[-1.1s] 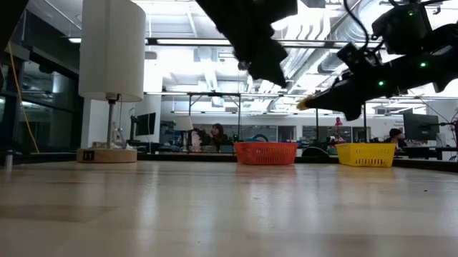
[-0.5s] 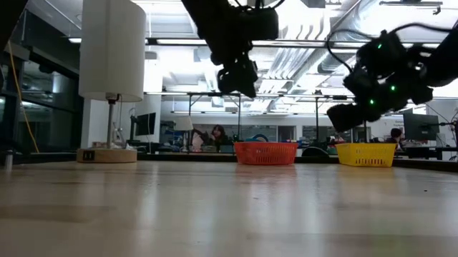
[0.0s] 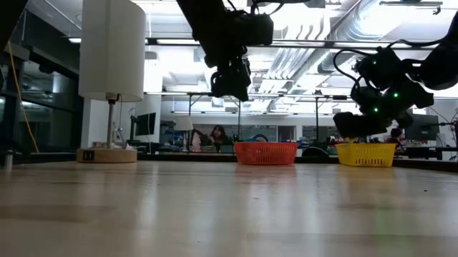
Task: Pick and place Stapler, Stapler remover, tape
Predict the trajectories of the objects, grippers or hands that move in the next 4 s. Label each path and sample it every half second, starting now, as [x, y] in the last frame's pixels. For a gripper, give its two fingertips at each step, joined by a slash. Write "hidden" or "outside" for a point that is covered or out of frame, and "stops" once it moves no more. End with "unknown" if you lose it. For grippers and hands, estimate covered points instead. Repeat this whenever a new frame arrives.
robot's left gripper: [243, 88]/[244, 101] [242, 89]/[244, 102] [204, 67]/[207, 80] [245, 92]/[244, 101] [187, 94]/[185, 100] [153, 62]/[151, 67] [130, 51]/[126, 54] [126, 65]/[126, 69] [125, 74]/[125, 80]
robot's right gripper: [350, 137]/[354, 136] [348, 139]/[359, 138] [322, 134]/[330, 135] [315, 98]/[316, 103] [333, 89]/[328, 96] [355, 54]/[345, 63] [357, 48]/[348, 60] [346, 70]/[343, 79] [348, 69]/[345, 79]

